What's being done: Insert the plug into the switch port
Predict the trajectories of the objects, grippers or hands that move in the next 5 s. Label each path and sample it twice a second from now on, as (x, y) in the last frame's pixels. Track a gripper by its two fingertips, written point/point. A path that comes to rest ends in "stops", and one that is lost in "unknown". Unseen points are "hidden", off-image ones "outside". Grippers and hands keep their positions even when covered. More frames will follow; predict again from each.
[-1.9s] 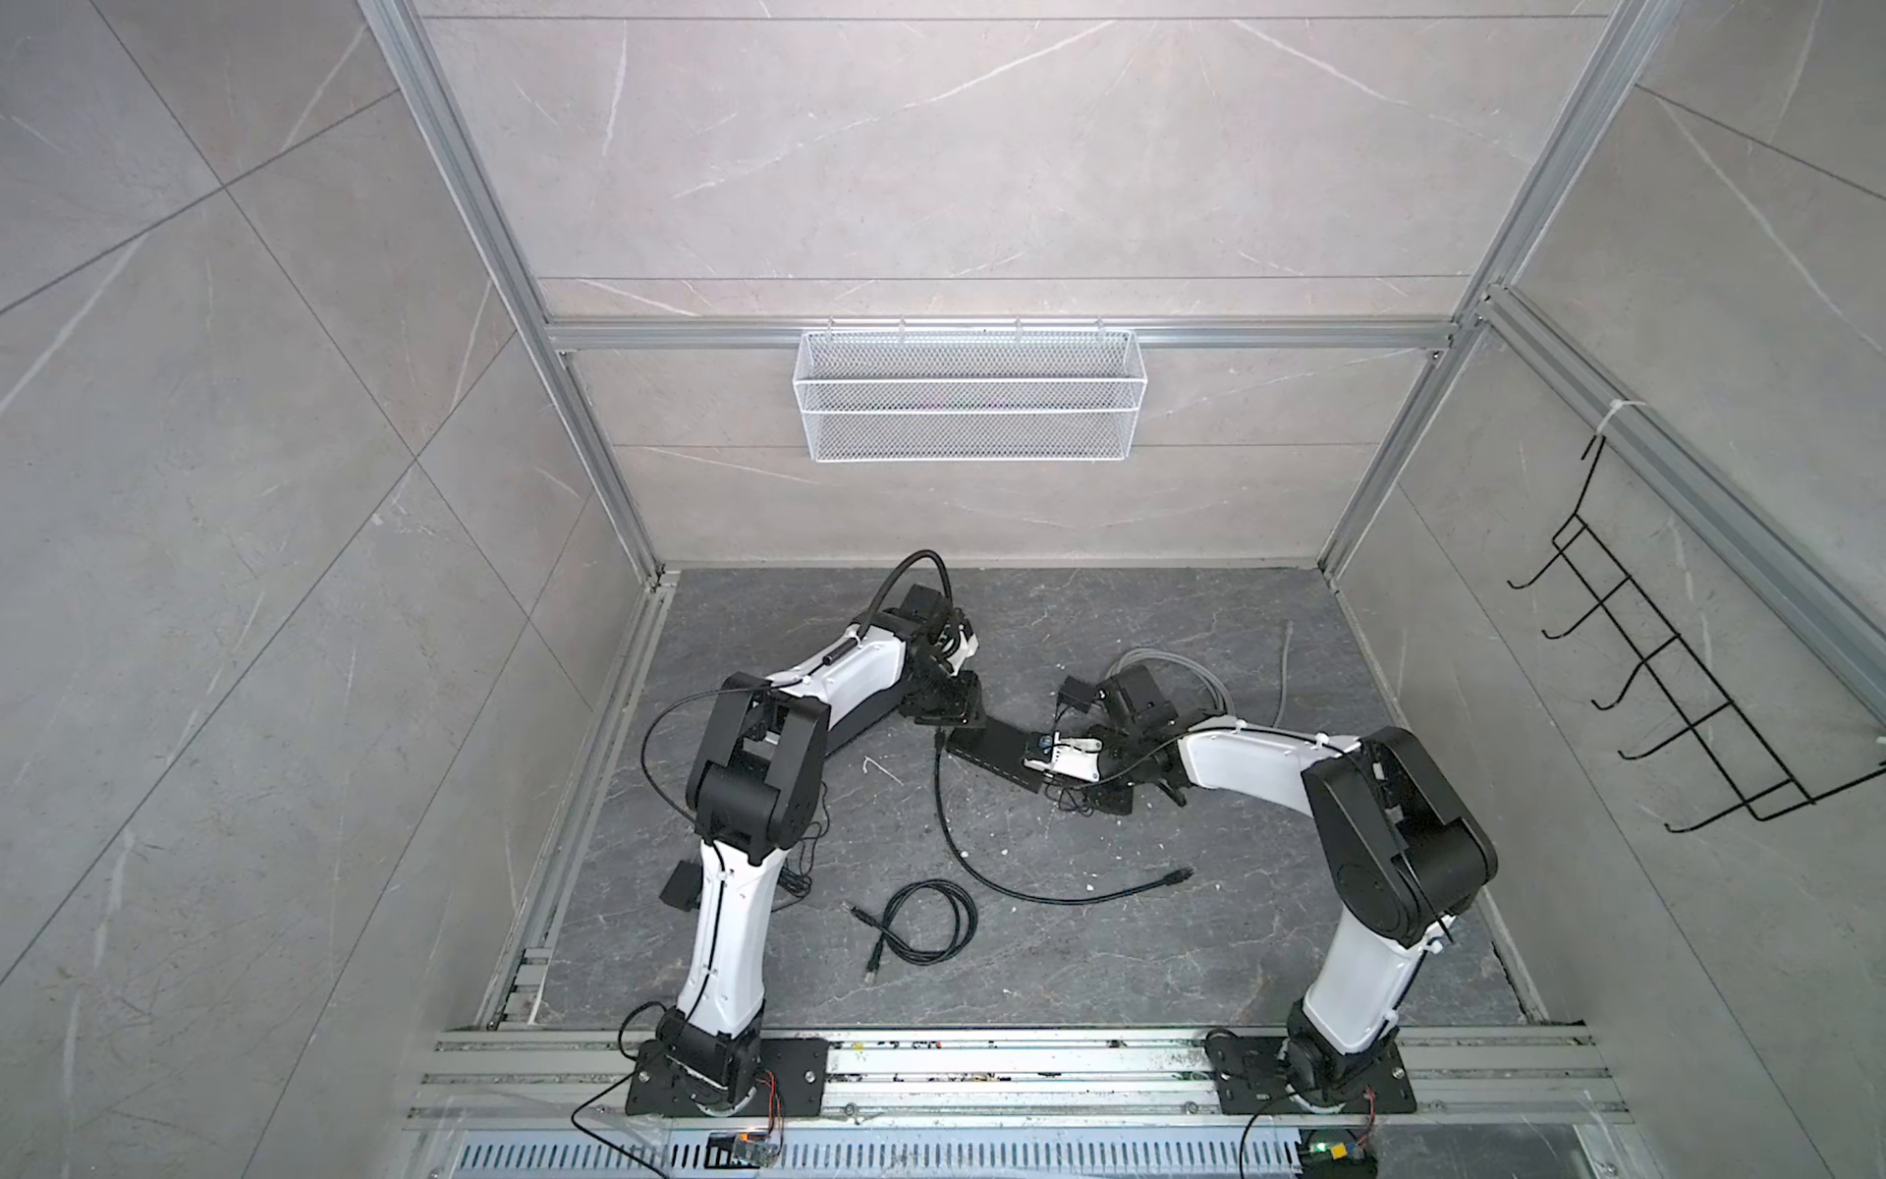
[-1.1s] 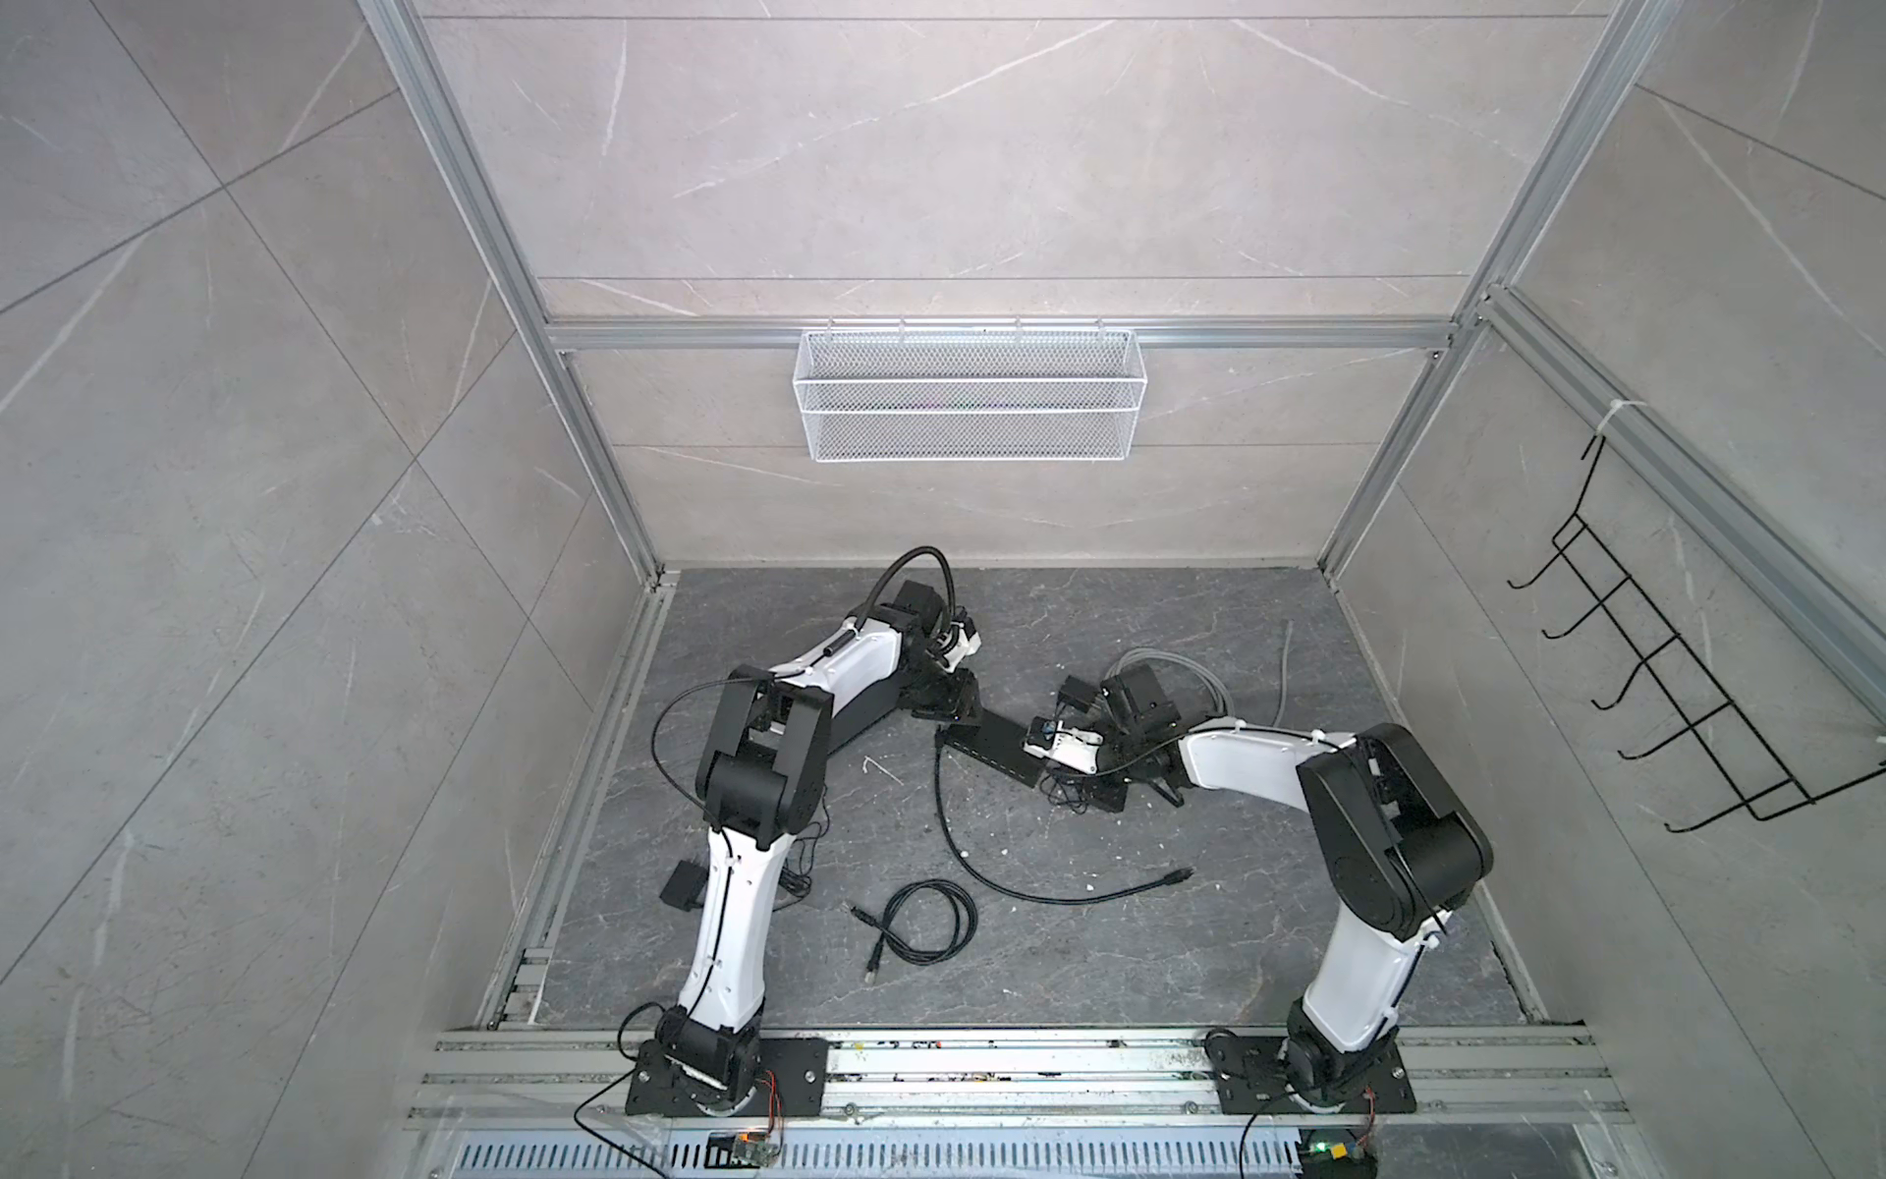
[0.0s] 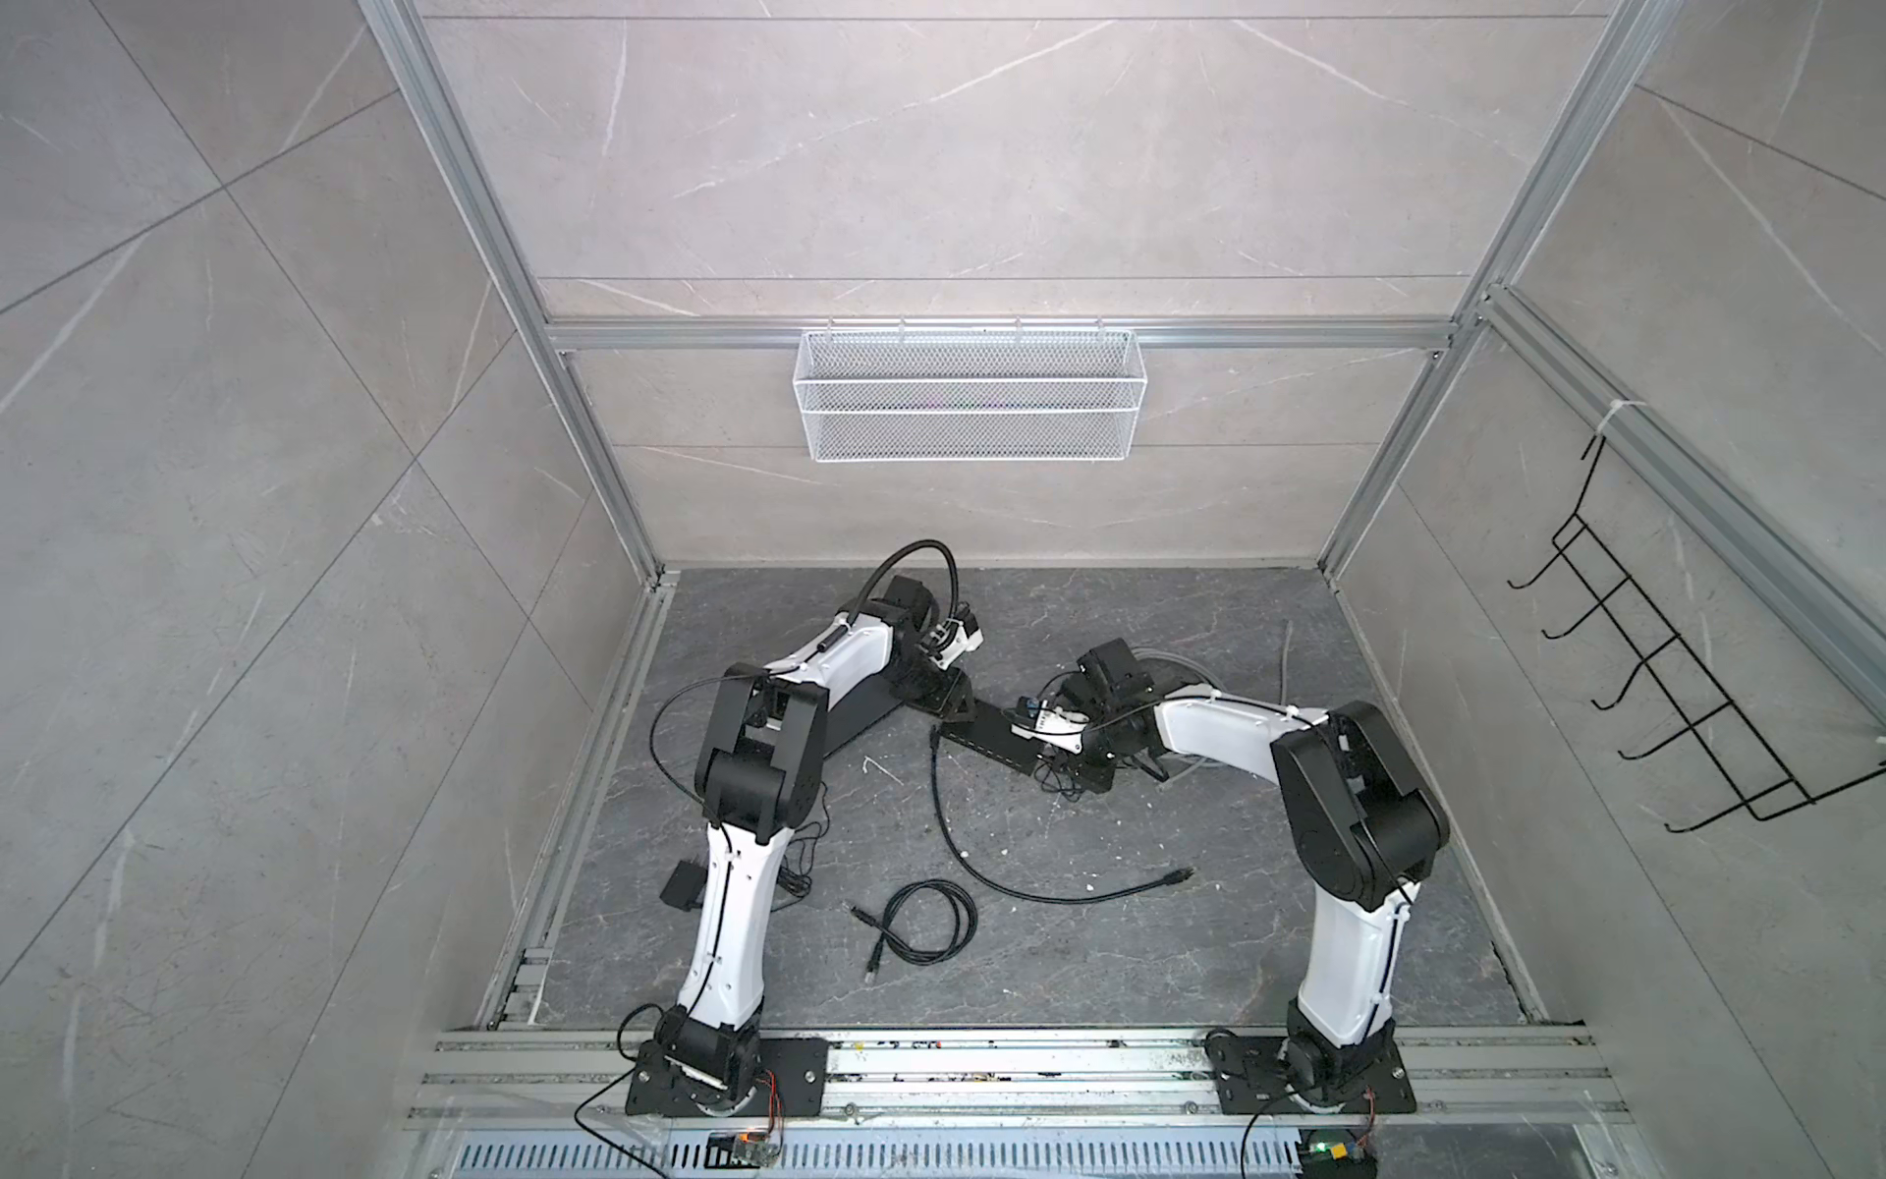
robot's right gripper: (1055, 768)/(1056, 765) (1056, 761)/(1057, 758) (1056, 753)/(1058, 749) (1051, 741)/(1059, 726) (1063, 707)/(1071, 687) (1053, 731)/(1059, 713) (1062, 740)/(1067, 726) stops

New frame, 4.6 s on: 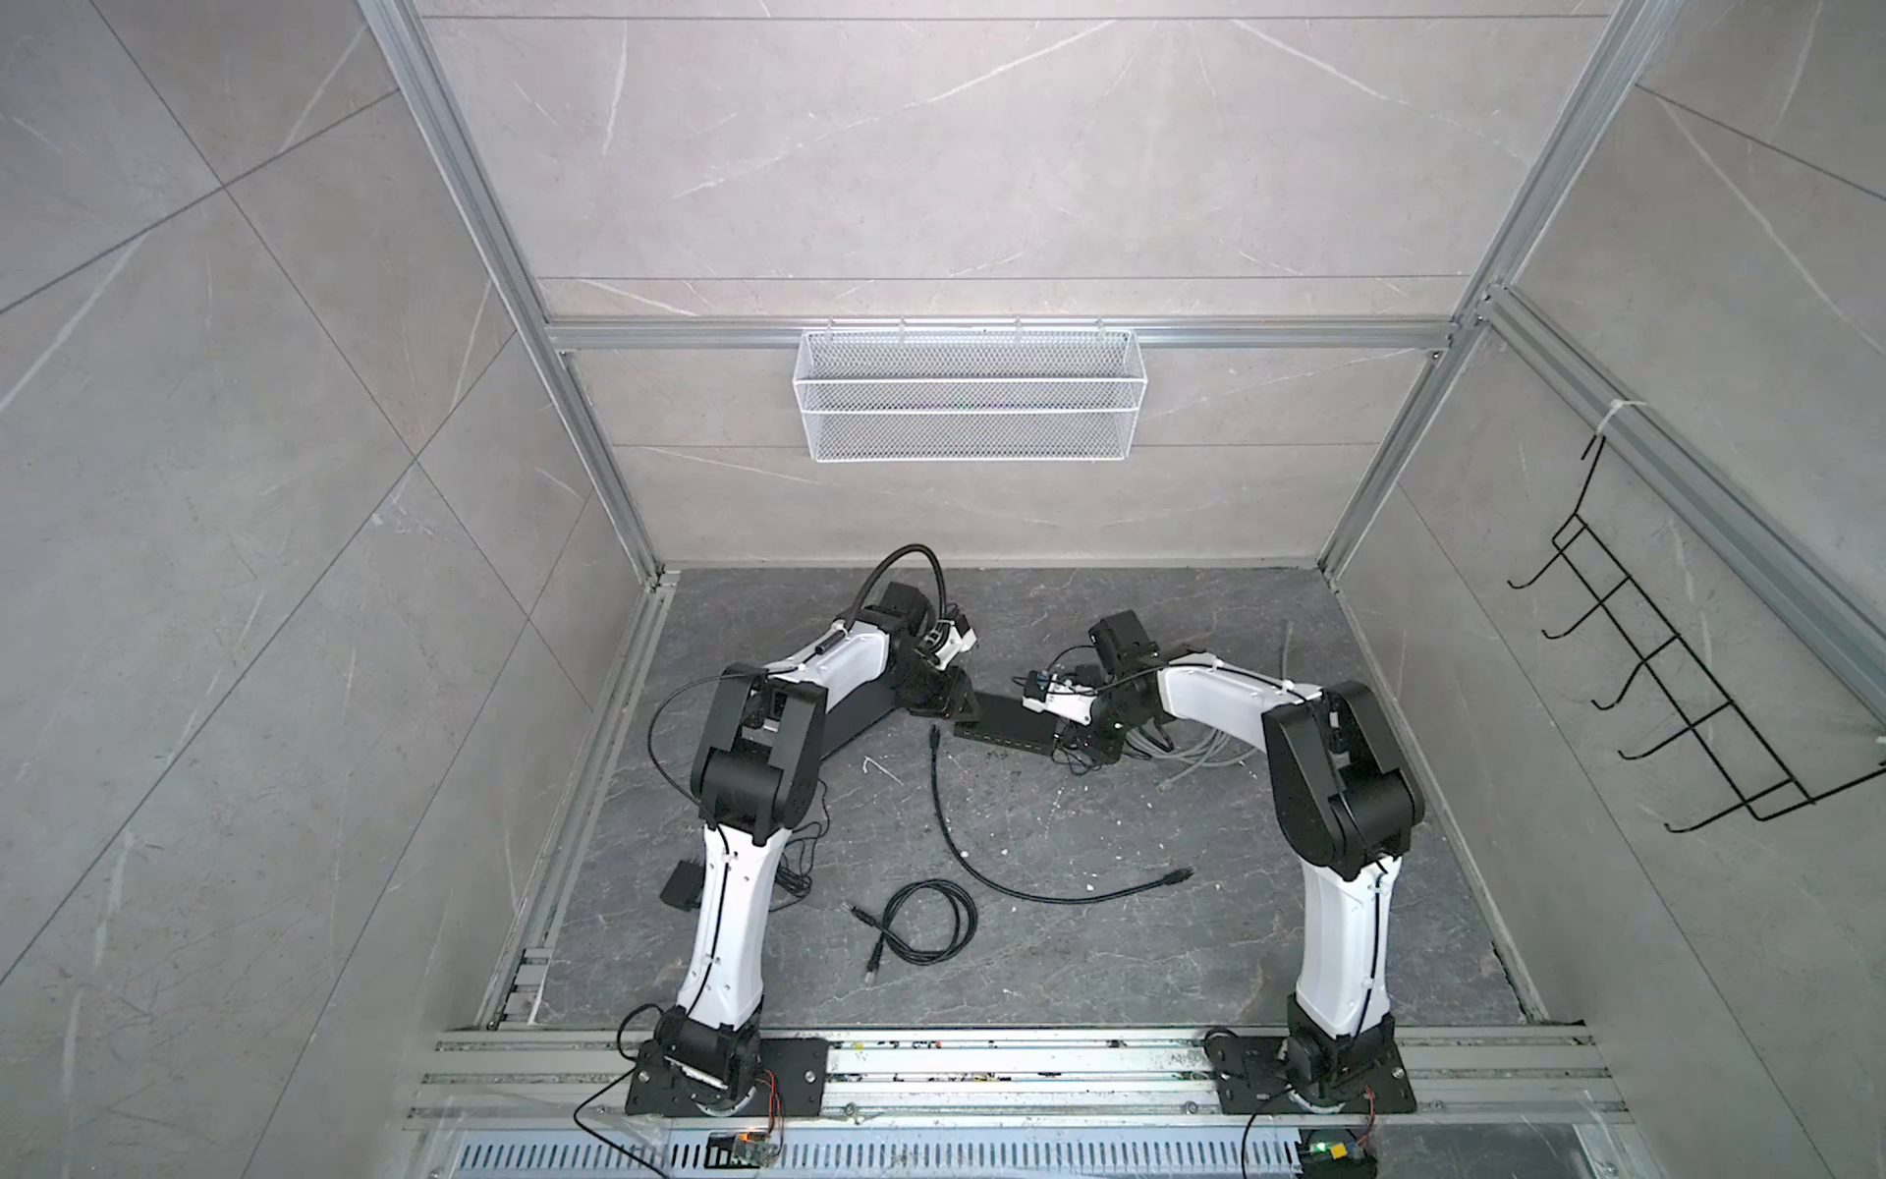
robot's left gripper: (963, 717)/(982, 719) (962, 715)/(980, 718) (963, 706)/(979, 710) (961, 707)/(979, 710) (951, 704)/(973, 704) (923, 710)/(949, 709) (912, 761)/(940, 760) (915, 746)/(943, 745) (916, 750)/(944, 749) (929, 756)/(940, 755) (908, 749)/(935, 745)
robot's right gripper: (1065, 746)/(1067, 741) (1058, 746)/(1059, 741) (1051, 750)/(1052, 744) (1050, 748)/(1054, 734) (1071, 702)/(1081, 679) (1077, 685)/(1096, 674) (1078, 717)/(1098, 718) (1068, 744)/(1089, 756) (1060, 690)/(1082, 703) (1073, 722)/(1097, 729) (1013, 752)/(1036, 753)

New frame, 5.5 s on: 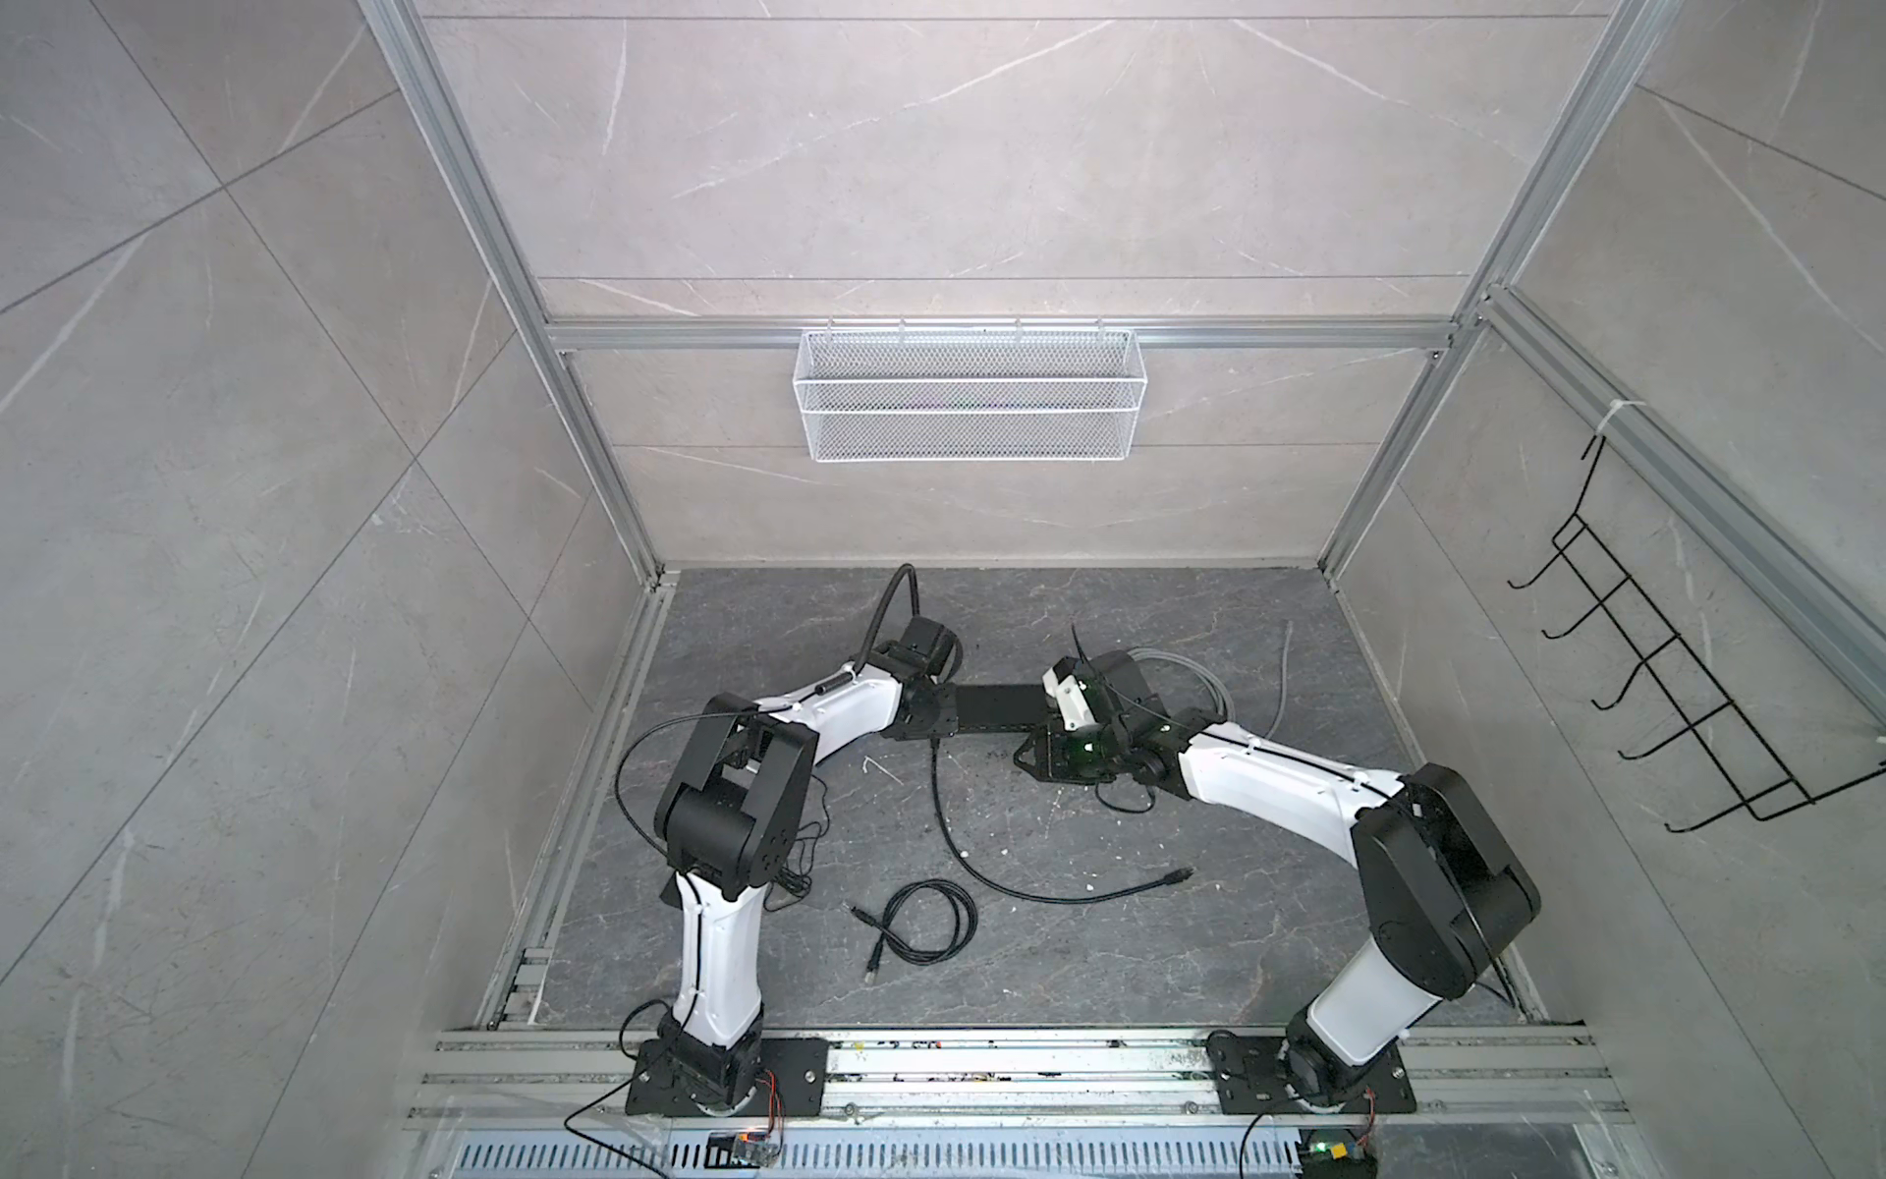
black ethernet cable with plugs: (1028, 855) (1028, 855) (1023, 861) (1045, 867) (1052, 872) (1059, 876) (1065, 879) (1069, 881) (1062, 880) (1054, 875) (1048, 873)
robot's left gripper: (920, 724)/(943, 722) (925, 740)/(944, 741) (934, 749)/(942, 749) (971, 729)/(978, 728) (999, 707)/(1005, 708) (1002, 700)/(1007, 700) (986, 700)/(1005, 700) (994, 712)/(1010, 715) (994, 713)/(998, 714) stops
robot's right gripper: (1015, 760)/(1037, 762) (1015, 760)/(1038, 762) (1024, 758)/(1049, 758) (1007, 727)/(1031, 728) (997, 687)/(1013, 695) (1001, 684)/(1008, 688) (1000, 678)/(1002, 680) (1004, 687)/(1007, 689) (1000, 677)/(1011, 685) (1016, 653)/(1032, 660) (1015, 666)/(1030, 671)

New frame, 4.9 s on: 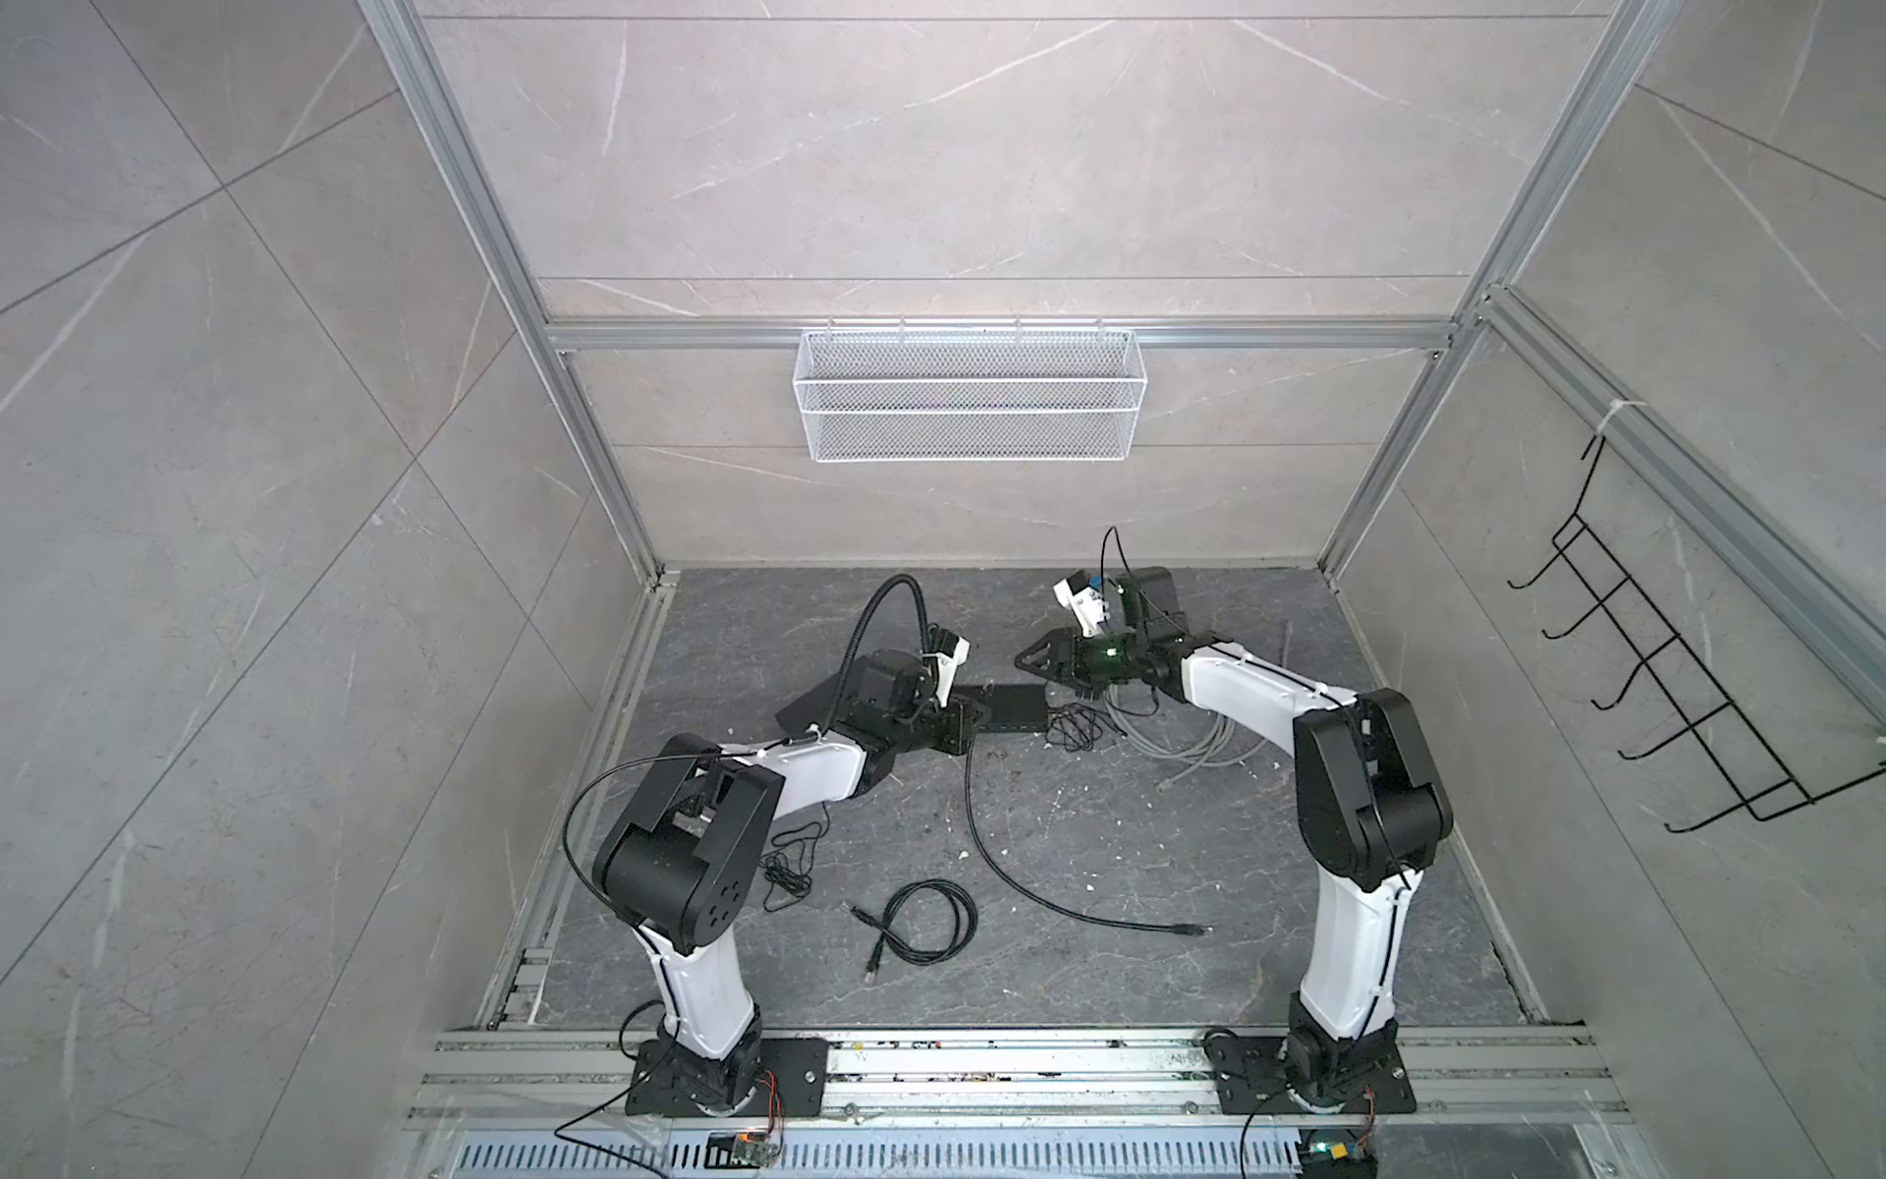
robot's left gripper: (983, 712)/(987, 713) (981, 702)/(985, 703) (966, 718)/(970, 718) (948, 745)/(953, 745) stops
robot's right gripper: (1015, 663)/(1030, 668) (1011, 673)/(1026, 678) (994, 654)/(1013, 654) (983, 640)/(1002, 639) (981, 663)/(999, 661) (973, 680)/(991, 677) stops

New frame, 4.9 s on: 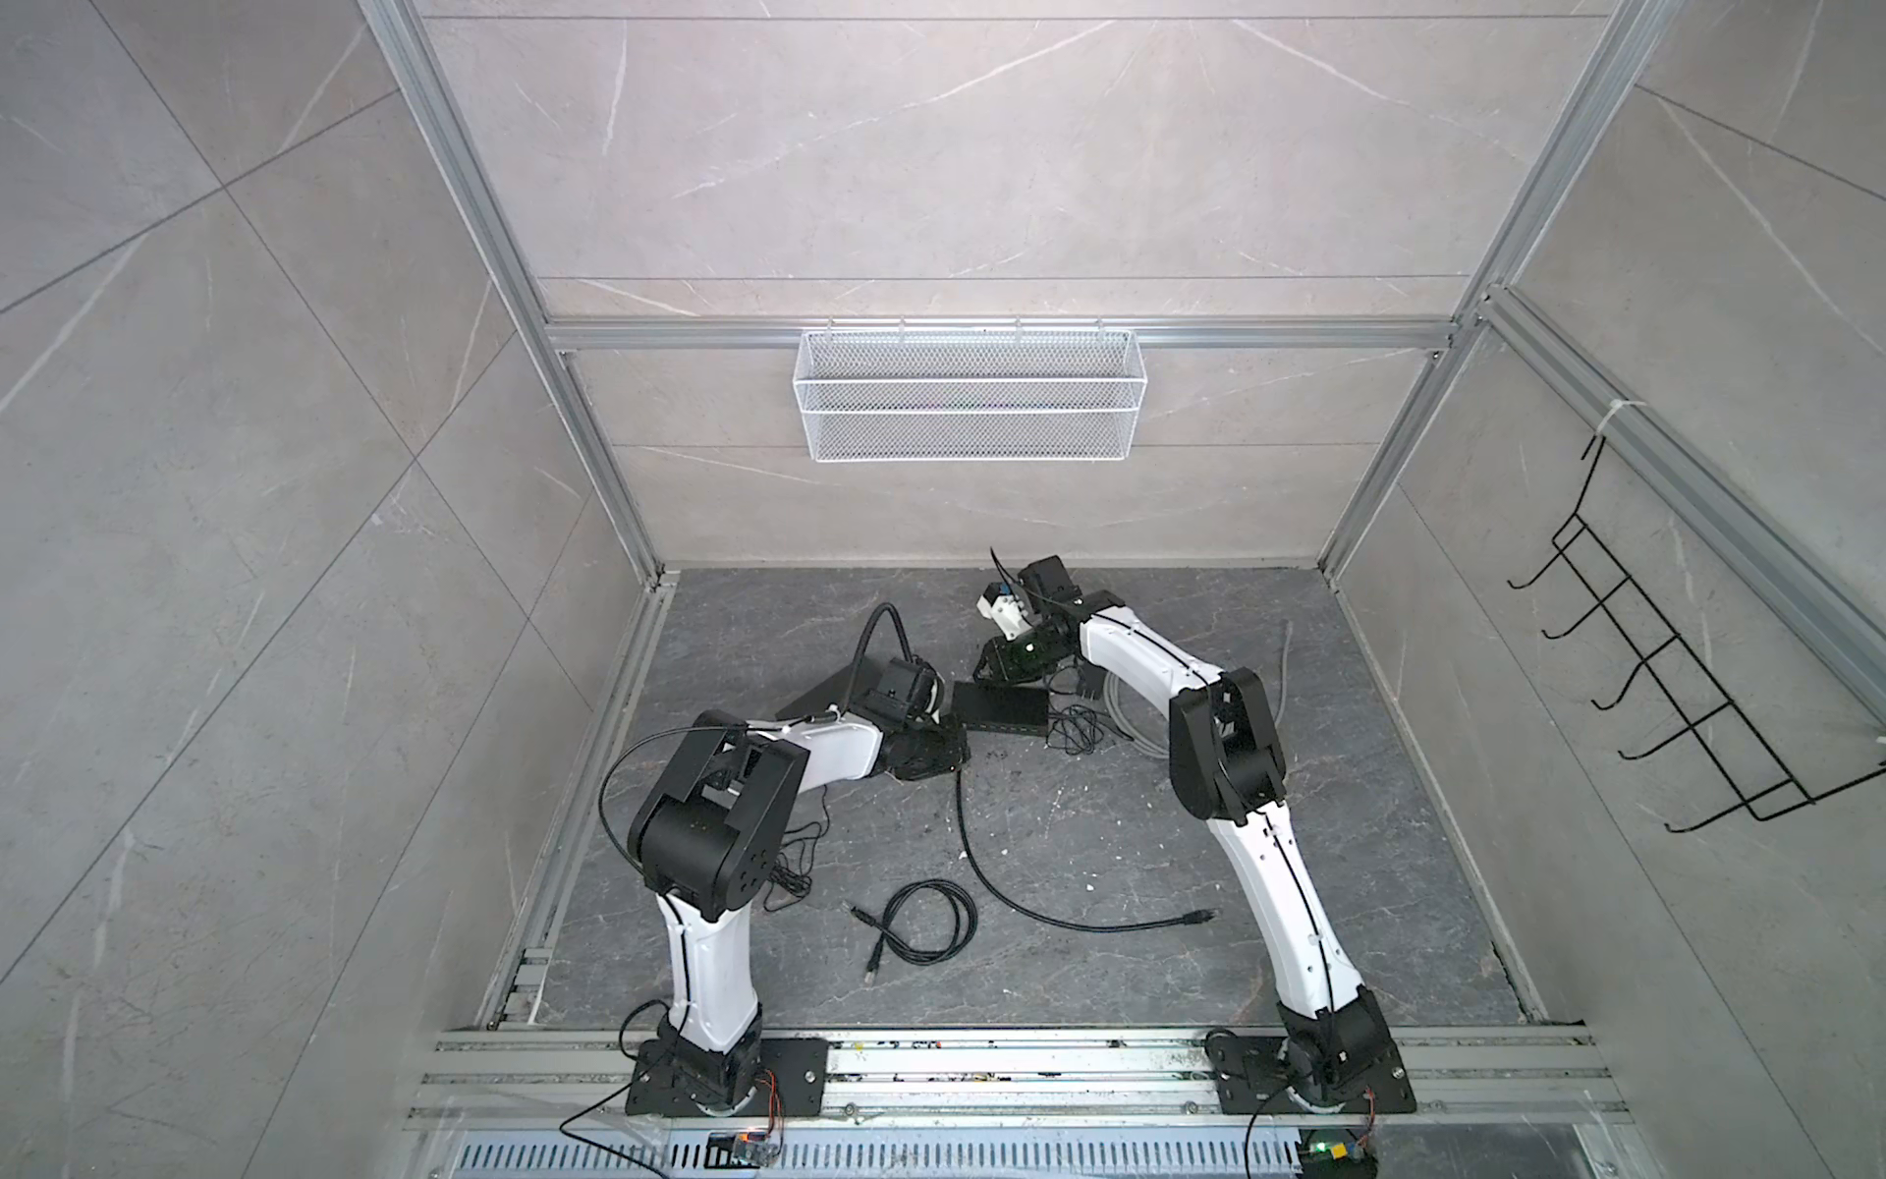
robot's right gripper: (975, 681)/(991, 678) (975, 683)/(991, 679) (971, 688)/(988, 684) (973, 692)/(988, 687) (971, 696)/(991, 688) (972, 695)/(1001, 679) (982, 661)/(1010, 647) (991, 714)/(1015, 699) stops

